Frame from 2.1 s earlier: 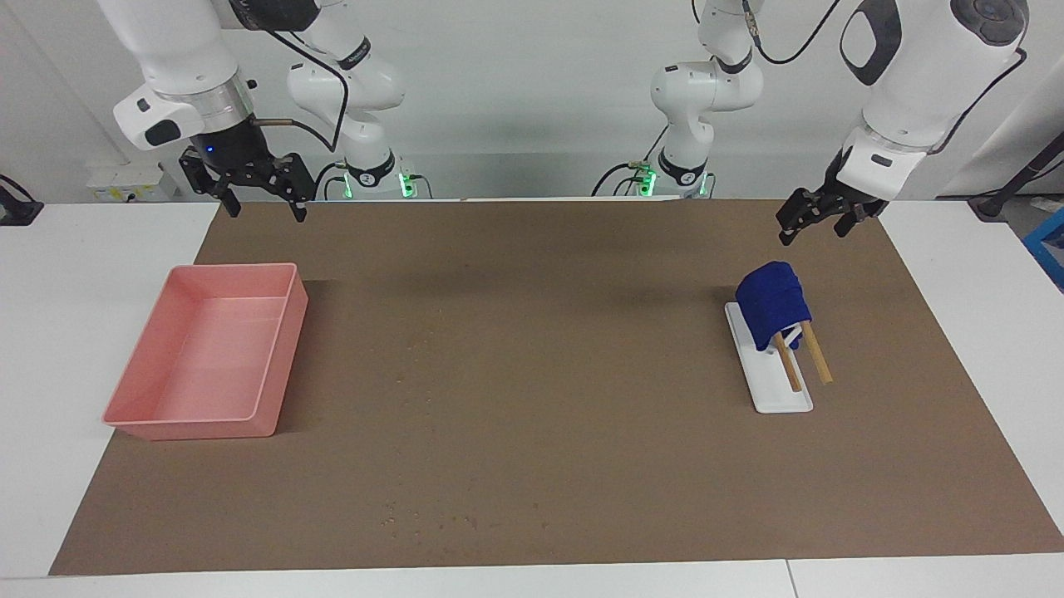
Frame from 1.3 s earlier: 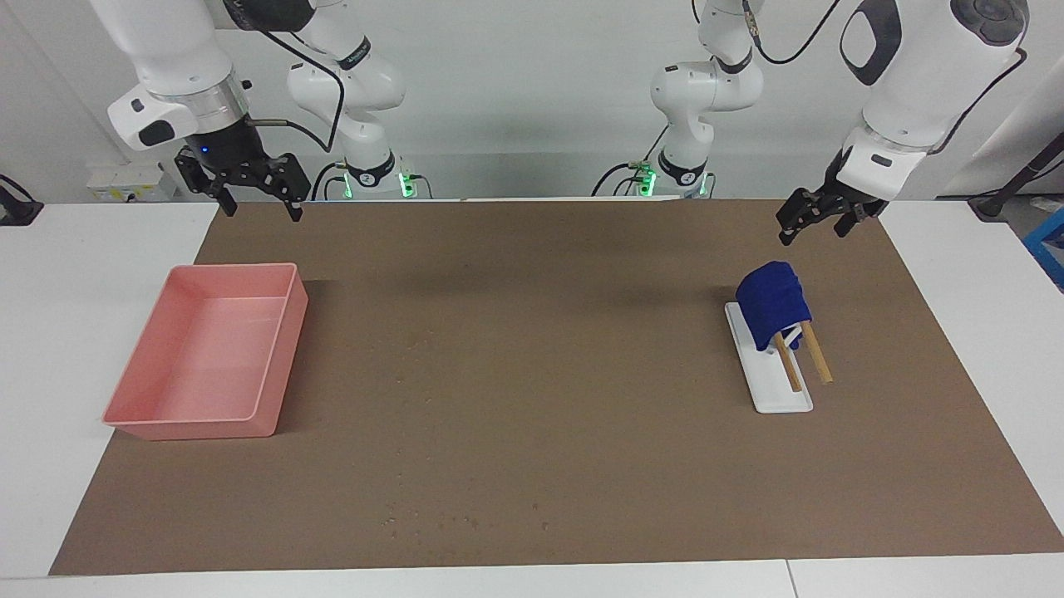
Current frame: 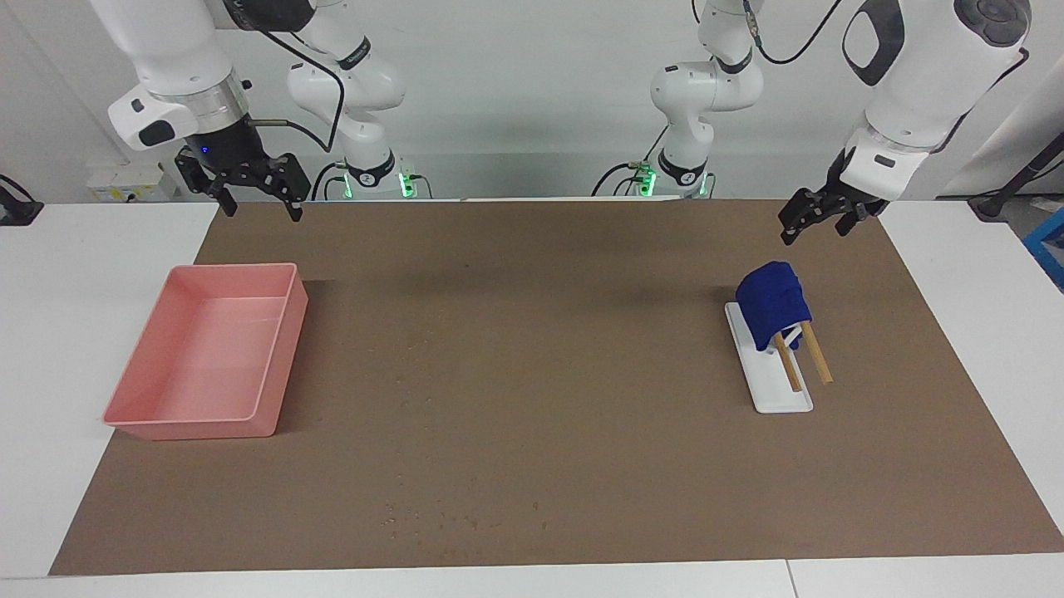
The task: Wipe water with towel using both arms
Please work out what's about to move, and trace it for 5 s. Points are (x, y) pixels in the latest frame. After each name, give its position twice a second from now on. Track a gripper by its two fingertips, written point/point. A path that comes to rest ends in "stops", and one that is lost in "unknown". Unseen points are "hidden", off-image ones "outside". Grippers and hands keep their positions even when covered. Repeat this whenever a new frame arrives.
robot's left gripper: (792, 241)/(843, 231) (816, 258)/(853, 235) (823, 264)/(840, 232) (815, 273)/(828, 241) (810, 267)/(849, 251) (791, 278)/(834, 267) (781, 284)/(822, 274) (776, 286)/(802, 279) stops

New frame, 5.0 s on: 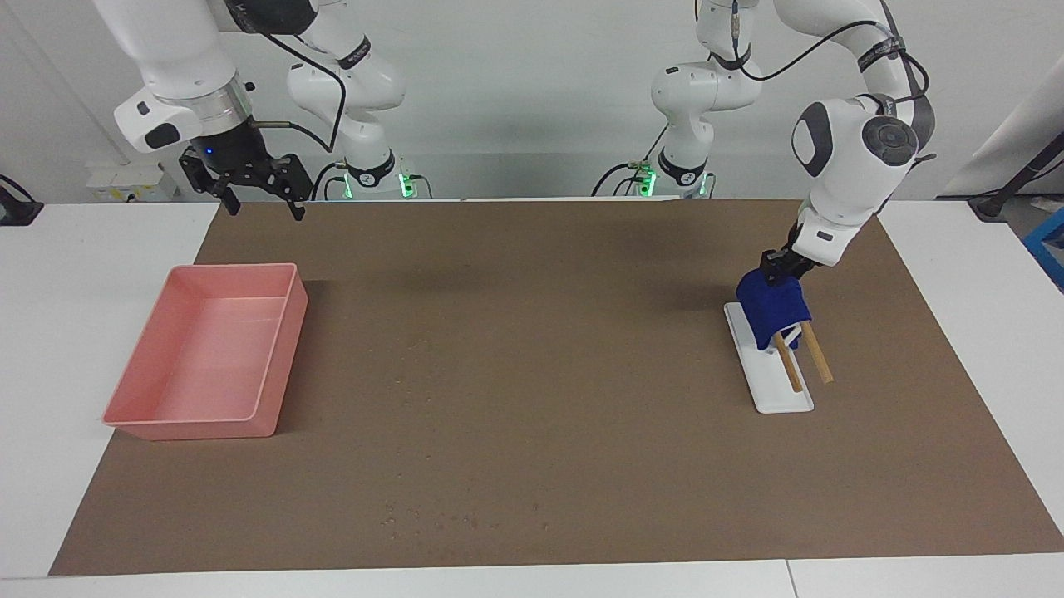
blue towel: (773, 306) (770, 302) (771, 302) (772, 299) (773, 292) (781, 274) (774, 257) (727, 257) (665, 251) (648, 245) (627, 235)
robot's left gripper: (774, 284)/(797, 278) (778, 283)/(794, 278) (784, 280)/(790, 279) (786, 279)/(787, 279) (794, 265)/(795, 264) (803, 244)/(804, 244) (793, 222)/(795, 221) (750, 214)/(750, 213) (684, 207)/(684, 206) (664, 200)/(663, 199) (633, 187)/(632, 186)
robot's right gripper: (238, 210)/(298, 216) (238, 210)/(298, 215) (237, 210)/(297, 215) (237, 210)/(297, 215) (245, 209)/(306, 213) (280, 206)/(337, 212) (324, 210)/(371, 221) (392, 213)/(417, 234) (479, 215)/(488, 249) (533, 233)/(541, 275) (578, 237)/(585, 279)

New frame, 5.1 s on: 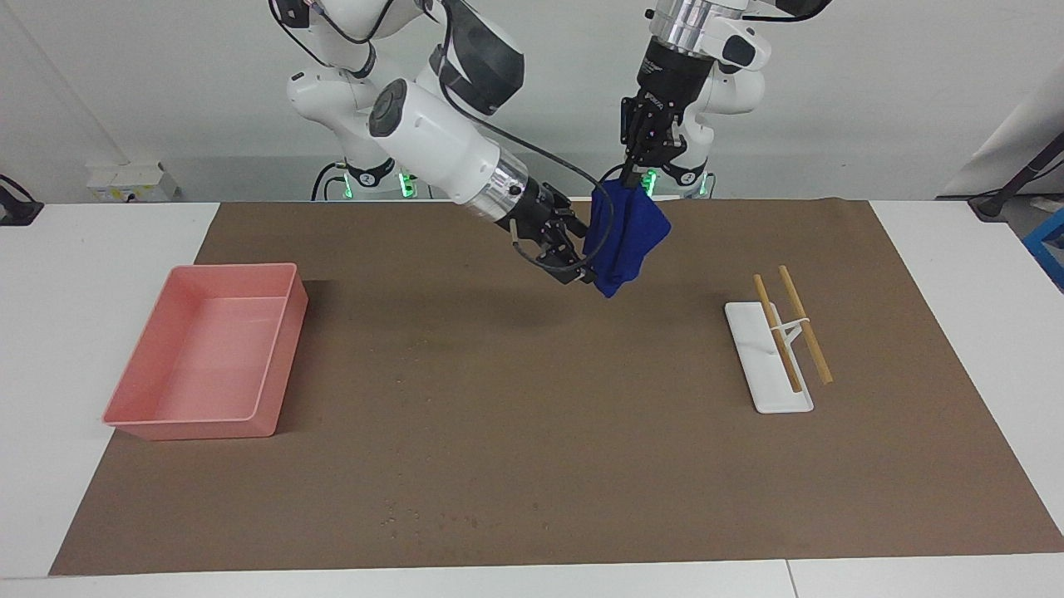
blue towel: (625, 234) (612, 234) (603, 239) (581, 245) (489, 300) (414, 394) (416, 438) (429, 427) (426, 382) (417, 333) (407, 301)
robot's left gripper: (629, 186)/(628, 185) (614, 183)/(613, 182) (613, 182)/(612, 181) (643, 197)/(625, 176) (703, 211)/(692, 174) (791, 214)/(801, 180) (799, 216)/(810, 182) (812, 208)/(850, 185) (833, 212)/(879, 195) (824, 213)/(873, 197) (816, 211)/(867, 200)
robot's right gripper: (585, 236)/(591, 277) (609, 234)/(615, 268) (601, 251)/(604, 259) (577, 259)/(579, 266) (481, 316)/(484, 322) (413, 403)/(418, 408) (415, 450)/(420, 455) (429, 424)/(435, 428) (424, 373)/(429, 377) (413, 323)/(419, 327) (402, 289)/(408, 293)

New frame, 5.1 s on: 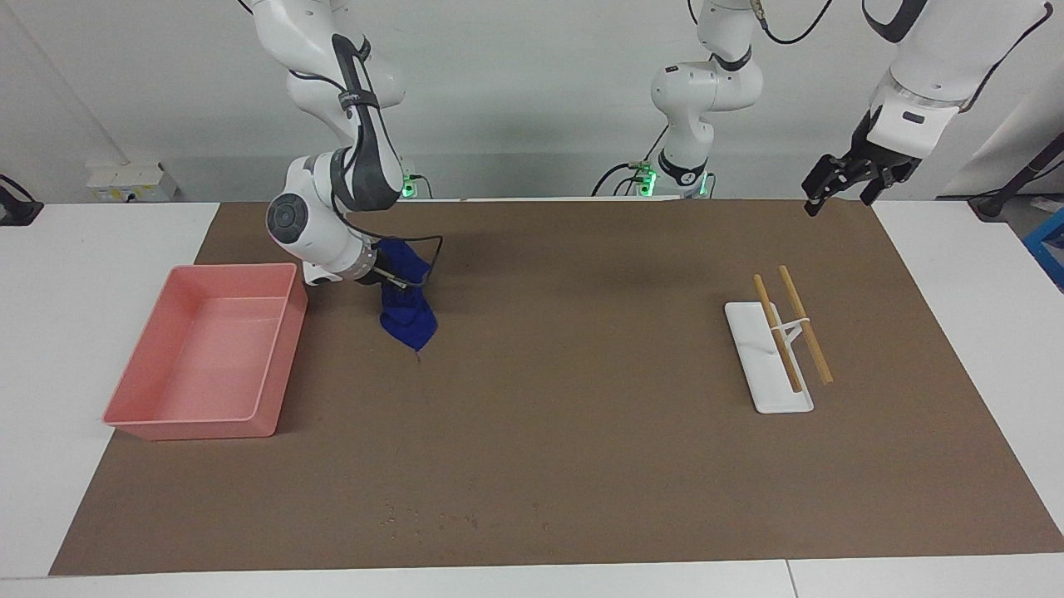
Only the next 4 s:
blue towel: (404, 294) (372, 272) (279, 258) (208, 284) (225, 309) (243, 317) stops
robot's right gripper: (400, 285)/(406, 289) (375, 262)/(381, 265) (273, 249)/(281, 252) (202, 271)/(211, 273) (218, 306)/(226, 308) (209, 303)/(242, 311) (216, 263)/(266, 274) (242, 223)/(300, 234) (234, 222)/(293, 232)

